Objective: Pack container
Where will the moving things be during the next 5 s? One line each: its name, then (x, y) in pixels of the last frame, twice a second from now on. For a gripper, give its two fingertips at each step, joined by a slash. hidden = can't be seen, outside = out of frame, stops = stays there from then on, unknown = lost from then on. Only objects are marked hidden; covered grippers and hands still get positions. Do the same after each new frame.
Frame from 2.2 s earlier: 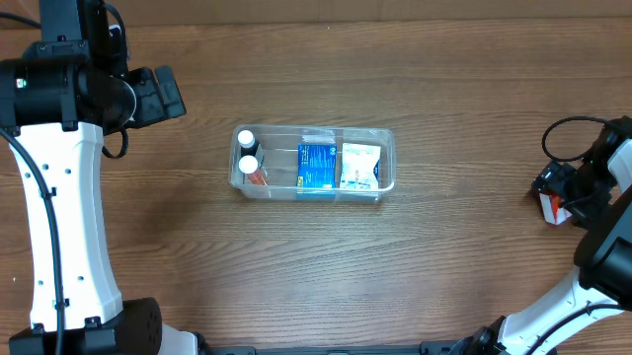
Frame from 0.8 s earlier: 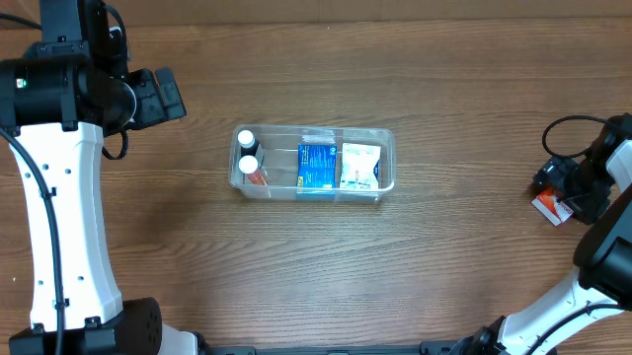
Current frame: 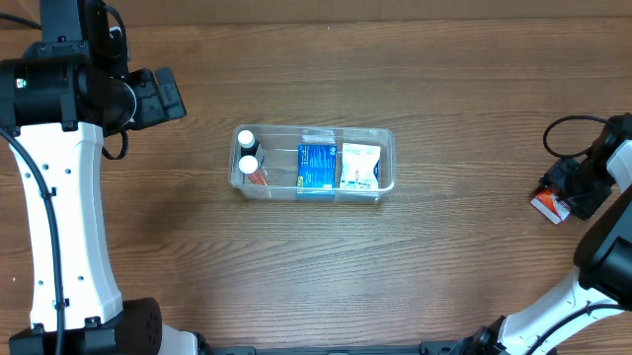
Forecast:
red and white medicine box: (553, 204) (539, 182) (431, 114) (376, 153) (364, 162) (363, 163) (363, 161) (363, 161) (363, 161) (363, 160) (363, 155)
robot's right gripper: (543, 189)/(567, 209) (527, 164)/(555, 182) (414, 115)/(446, 117) (349, 149)/(378, 147) (344, 160)/(384, 158) (344, 147)/(387, 143) (392, 185)/(413, 184) (384, 198)/(398, 197) (385, 198)/(395, 197) (385, 199)/(394, 199) (379, 189)/(388, 188)

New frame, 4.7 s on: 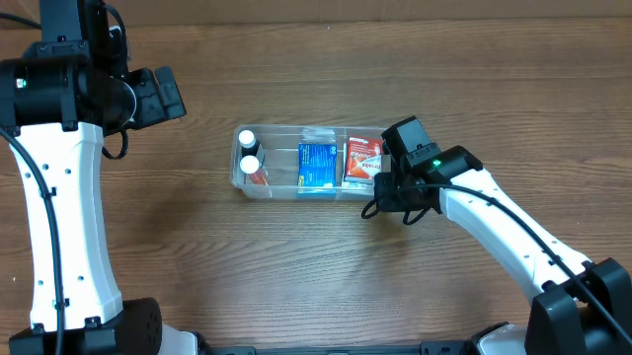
robot's left gripper: (118, 122)/(176, 102) (118, 122)/(176, 102) (123, 115)/(181, 94) (170, 110)/(227, 97) (164, 128)/(222, 116) (142, 163)/(215, 160) (137, 239)/(202, 231) (140, 243)/(203, 234) stops
robot's right gripper: (384, 199)/(393, 198) (382, 196)/(391, 196) (383, 127)/(436, 124) (435, 97)/(488, 103) (451, 125)/(504, 136) (452, 174)/(506, 183) (446, 193)/(497, 203) (446, 194)/(497, 204) (447, 194)/(498, 204) (435, 169)/(491, 165) (432, 195)/(484, 186)

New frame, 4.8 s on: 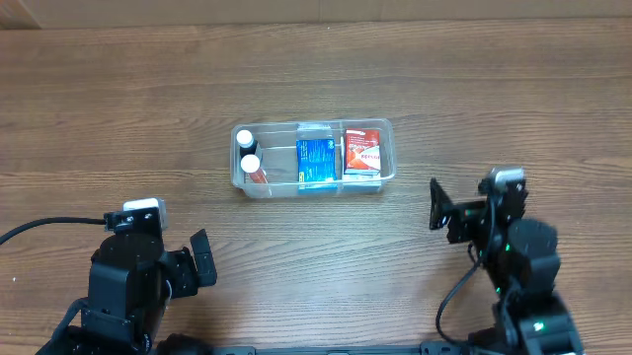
robot's left gripper: (140, 244)/(203, 234) (140, 244)/(203, 234) (140, 244)/(203, 234) (140, 244)/(203, 234) (140, 244)/(203, 234) (128, 251)/(189, 233) (139, 226)/(192, 211) (151, 206)/(208, 204) (156, 211)/(210, 209) stops
robot's right gripper: (434, 182)/(487, 174) (444, 198)/(496, 191) (439, 206)/(493, 195) stops

